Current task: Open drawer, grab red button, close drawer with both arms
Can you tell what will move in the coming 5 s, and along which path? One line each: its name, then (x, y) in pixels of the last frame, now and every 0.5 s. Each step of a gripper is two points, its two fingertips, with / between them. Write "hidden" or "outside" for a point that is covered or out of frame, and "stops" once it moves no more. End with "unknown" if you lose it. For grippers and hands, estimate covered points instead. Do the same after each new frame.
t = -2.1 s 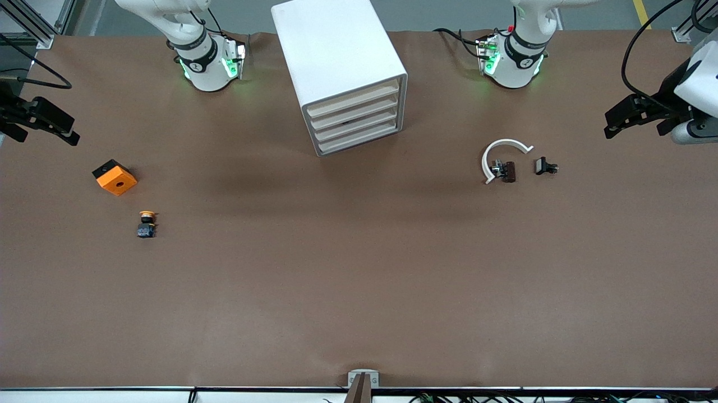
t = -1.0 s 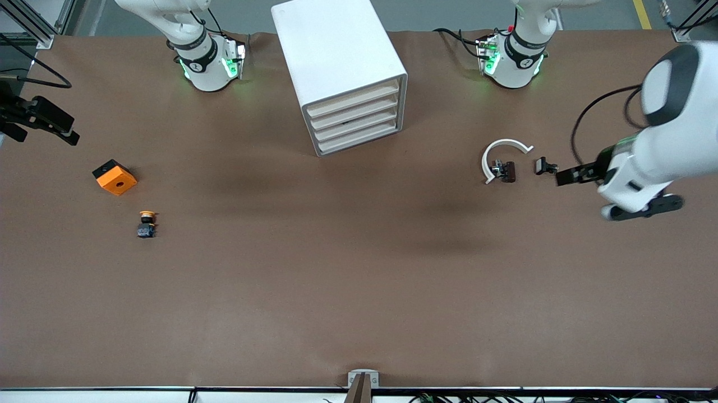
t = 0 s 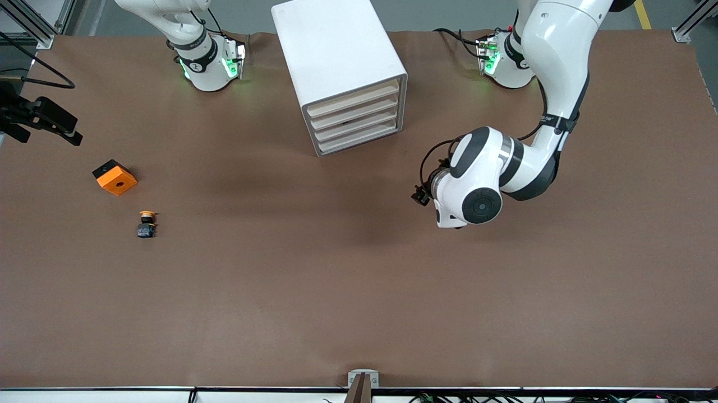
white drawer: (342, 83) (342, 83) (342, 83) (342, 83) (342, 83) (342, 83) (342, 83) (342, 83) (344, 88) (350, 101) (357, 118)
red button with black base: hidden hidden hidden hidden hidden hidden hidden hidden (351, 107) (355, 116) (361, 132)
robot's left gripper: (418, 187)/(440, 163) (392, 173)/(402, 143) (394, 160)/(395, 130) (383, 152)/(385, 123) (366, 139)/(367, 111) (357, 134)/(358, 108) (356, 130)/(356, 110) (355, 121)/(354, 106) (357, 116)/(356, 112) (368, 140)/(368, 136) (378, 163)/(377, 159)
robot's right gripper: (31, 139)/(79, 142) (37, 148)/(85, 150) (80, 163)/(127, 161) (85, 168)/(133, 166) (97, 171)/(143, 171) (99, 173)/(145, 172) (101, 173)/(147, 172) (102, 173)/(148, 173) (102, 174)/(148, 173) (121, 184)/(166, 182) (163, 180)/(205, 186)

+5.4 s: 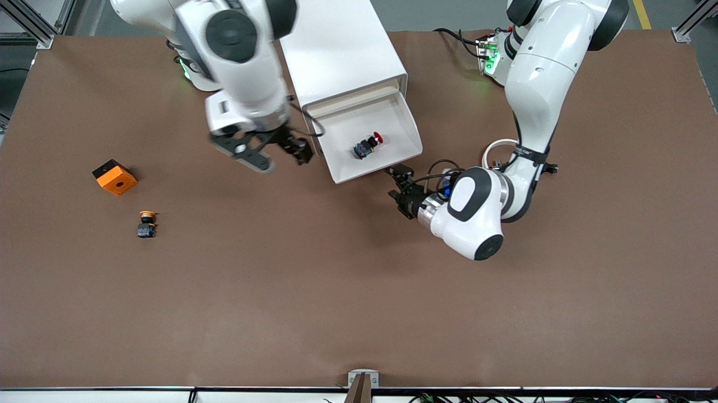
white drawer: (363, 133) (363, 133) (363, 133) (363, 133) (363, 133) (363, 133) (363, 133) (363, 133) (363, 132) (355, 116) (347, 96)
red button with black base: (367, 146) (367, 146) (367, 146) (367, 146) (367, 146) (366, 145) (348, 144) (259, 147) (183, 188) (164, 211) (168, 219)
robot's left gripper: (388, 188)/(385, 169) (441, 243)/(438, 211) (464, 251)/(475, 220) (456, 244)/(481, 221) (454, 239)/(484, 224) (454, 229)/(485, 218) (439, 221)/(470, 212) (405, 199)/(434, 191) (381, 178)/(410, 170) (365, 154)/(394, 146) (353, 133)/(382, 127)
robot's right gripper: (263, 143)/(297, 161) (338, 135)/(364, 156) (348, 145)/(373, 165) (350, 142)/(375, 162) (353, 140)/(375, 158) (358, 147)/(369, 155) (335, 142)/(346, 152) (245, 154)/(261, 160) (170, 196)/(187, 197) (151, 224)/(165, 224) (160, 227)/(173, 226)

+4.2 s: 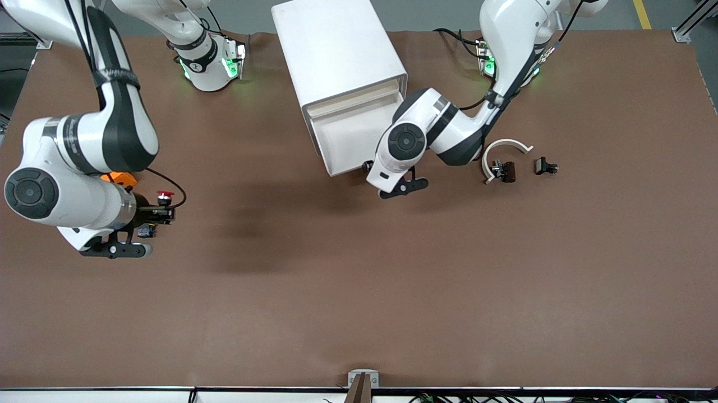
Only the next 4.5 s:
white drawer: (360, 127) (351, 107) (344, 89) (342, 83) stops
red button with black base: (163, 207) (165, 215) (173, 220) (179, 221) stops
robot's left gripper: (373, 168)/(402, 160) (359, 143)/(388, 136) (349, 127)/(378, 121) (355, 143)/(386, 134) (433, 219)/(466, 203) (525, 250)/(561, 233) (579, 222)/(619, 207) (622, 173)/(668, 165) (619, 135)/(665, 129) (607, 130)/(653, 127)
robot's right gripper: (155, 216)/(171, 217) (153, 226)/(167, 226) (166, 225)/(179, 224) (169, 228)/(185, 226) (135, 214)/(168, 212) (87, 190)/(127, 188) (48, 172)/(96, 170) (39, 167)/(86, 166) stops

